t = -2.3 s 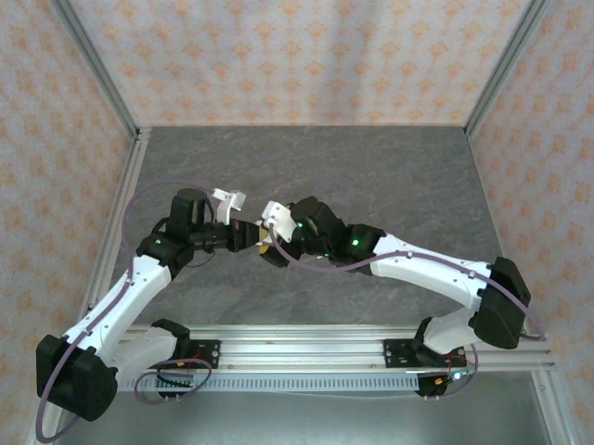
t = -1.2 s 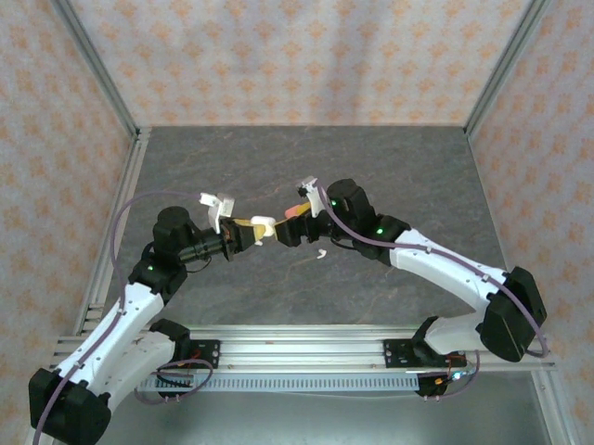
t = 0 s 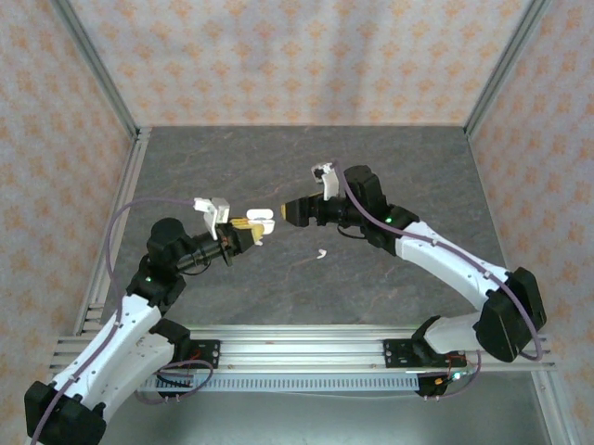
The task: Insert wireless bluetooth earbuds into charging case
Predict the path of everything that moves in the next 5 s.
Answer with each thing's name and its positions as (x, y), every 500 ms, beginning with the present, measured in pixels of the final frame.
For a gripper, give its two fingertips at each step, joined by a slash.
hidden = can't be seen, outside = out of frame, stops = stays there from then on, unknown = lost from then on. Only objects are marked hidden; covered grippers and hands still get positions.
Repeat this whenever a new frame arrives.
white charging case: (261, 222) (252, 225) (246, 227) (241, 226) (240, 227) (238, 229) (237, 231) stops
robot's left gripper: (259, 223)/(261, 226) (251, 227)/(253, 229) (245, 230)/(248, 232) (240, 228)/(243, 231) (241, 229)/(243, 231) (235, 231)/(238, 233) (234, 234)/(237, 236) stops
robot's right gripper: (282, 216)/(298, 202) (286, 206)/(309, 196) (287, 213)/(311, 207) (289, 223)/(306, 221) (263, 227)/(279, 222) (257, 242)/(270, 236) (251, 243)/(265, 235) (255, 250)/(270, 240) (281, 246)/(296, 237) (265, 241)/(278, 238) (264, 242)/(273, 241)

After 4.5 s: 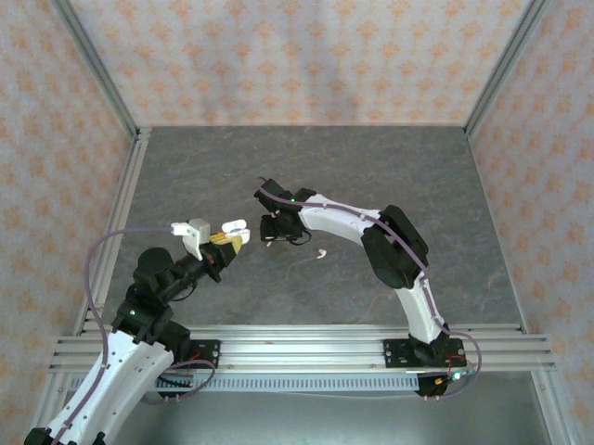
white charging case: (236, 233) (237, 234) (236, 234) (237, 235) (234, 235) (243, 234) (268, 237) (285, 234) (287, 229) (284, 227) (281, 228)
white earbud: (270, 243) (270, 243) (283, 245) (313, 240) (308, 240) (307, 240) (307, 240) (307, 240) (307, 240) hidden (303, 241)
robot's left gripper: (236, 235)/(238, 237) (236, 237)/(239, 239) (236, 237)/(238, 239) (237, 237)/(240, 239) (232, 238)/(235, 240) (242, 236)/(245, 237) (276, 242)/(278, 244) (286, 234)/(288, 236) (288, 229)/(290, 231) (282, 229)/(284, 231) (279, 230)/(282, 232)
robot's right gripper: (265, 241)/(277, 238) (264, 242)/(273, 241) (282, 244)/(287, 243) (309, 241)/(315, 237) (294, 247)/(306, 240) (300, 236)/(312, 233) (319, 243)/(329, 241) (320, 243)/(328, 242) (309, 246)/(316, 245) (300, 250)/(307, 249) (301, 232)/(314, 231)

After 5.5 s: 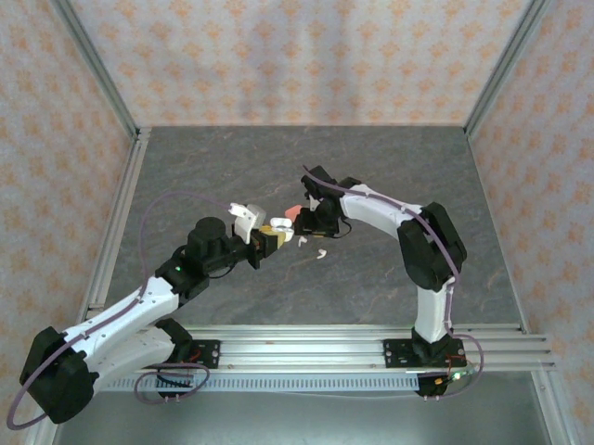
robot's left gripper: (281, 231)/(284, 233) (281, 231)/(283, 233) (281, 231)/(283, 233) (281, 231)/(283, 233) (281, 231)/(283, 233) (281, 230)/(283, 233) (281, 231)/(283, 233) (281, 231)/(283, 233) (281, 234)/(283, 237) (282, 236)/(284, 239) (284, 215)/(286, 218)
robot's right gripper: (297, 237)/(310, 235) (298, 239)/(309, 239) (297, 241)/(308, 242) (298, 245)/(309, 245) (297, 252)/(309, 253) (301, 247)/(314, 246) (302, 247)/(314, 246) (301, 249)/(311, 248) (303, 249)/(310, 248) (302, 228)/(309, 227) (304, 186)/(310, 186)

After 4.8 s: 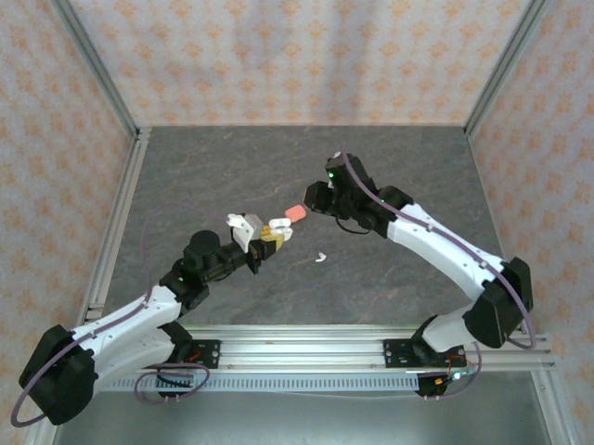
white charging case: (280, 230) (286, 209) (292, 187) (292, 187) (292, 187) (293, 187) (294, 189) (293, 189) (286, 189) (282, 192) (283, 196)
white earbud: hidden hidden (298, 180) hidden hidden hidden hidden hidden (281, 192) (280, 194) (279, 198)
robot's left gripper: (280, 231)/(282, 234) (289, 202)/(292, 204) (293, 190)/(295, 192) (294, 190)/(296, 192) (293, 187)/(295, 189) (293, 187)/(295, 190) (294, 191)/(296, 193) (293, 191)/(296, 194) (286, 189)/(289, 192) (283, 195)/(285, 198) (283, 199)/(286, 201)
robot's right gripper: (304, 200)/(310, 200) (304, 170)/(309, 170) (297, 173)/(302, 174) (284, 180)/(289, 181) (286, 184)/(291, 184) (284, 186)/(289, 186) (284, 190)/(291, 191) (286, 193)/(295, 193) (289, 192)/(301, 191) (285, 203)/(292, 201) (278, 207)/(284, 205)

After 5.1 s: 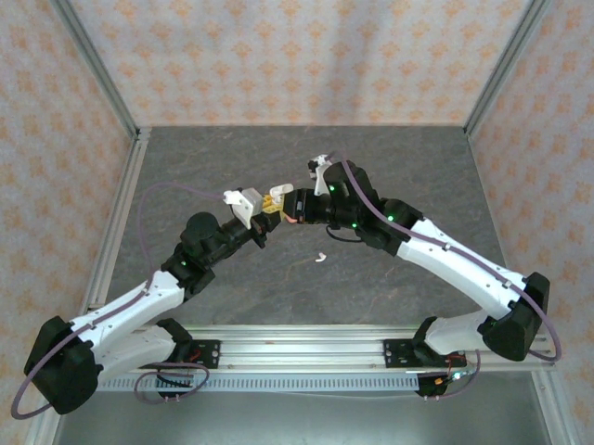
white charging case: (283, 197) (275, 211) (259, 229) (258, 233) (257, 237) (257, 240) (258, 241) (259, 242) (259, 242) (259, 241) (269, 245)
white earbud: (279, 198) (271, 215) (255, 233) (254, 237) (254, 240) (254, 242) (254, 243) (255, 244) (255, 244) (255, 243) (265, 246)
robot's left gripper: (283, 199)/(285, 202) (274, 214)/(277, 217) (258, 232)/(261, 234) (255, 238)/(258, 241) (256, 240)/(258, 243) (257, 241)/(259, 244) (258, 242)/(260, 245) (259, 243)/(261, 246) (259, 243)/(261, 246) (258, 243)/(261, 245) (269, 246)/(271, 249)
robot's right gripper: (279, 207)/(284, 205) (304, 205)/(312, 203) (310, 237)/(321, 238) (310, 259)/(322, 262) (311, 259)/(324, 262) (313, 255)/(323, 256) (312, 259)/(322, 259) (312, 258)/(322, 258) (313, 259)/(322, 258) (314, 254)/(319, 252) (319, 232)/(321, 231)

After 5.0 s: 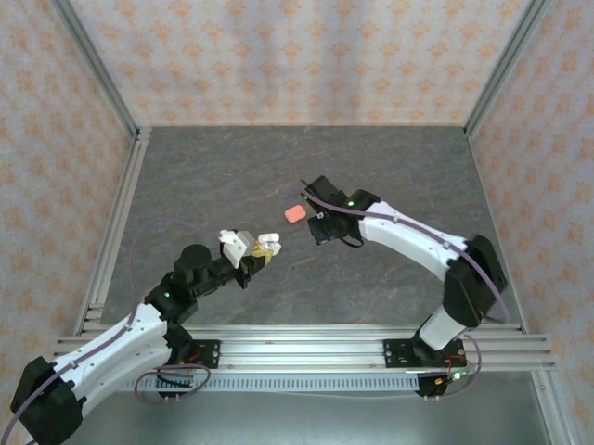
white charging case: (269, 245) (288, 240) (288, 240) (288, 239) (288, 239) (289, 239) (290, 241) (293, 243) (292, 239) (291, 236) (293, 232)
white earbud: (265, 246) (283, 241) (284, 241) (283, 240) (284, 240) (284, 239) (285, 241) (288, 243) (287, 238) (286, 236) (287, 232)
robot's left gripper: (268, 246)/(271, 249) (286, 242)/(287, 245) (286, 242)/(288, 245) (285, 241)/(287, 245) (286, 241)/(287, 244) (287, 241)/(288, 244) (288, 242)/(289, 245) (291, 243)/(292, 246) (291, 239)/(293, 243) (290, 238)/(291, 242) (290, 232)/(292, 235)
robot's right gripper: (319, 233)/(321, 231) (315, 215)/(316, 214) (300, 229)/(301, 227) (298, 234)/(298, 233) (296, 235)/(296, 234) (295, 236)/(295, 235) (294, 243)/(294, 241) (295, 247)/(296, 240) (294, 245)/(296, 235) (294, 247)/(297, 234) (305, 213)/(314, 197)

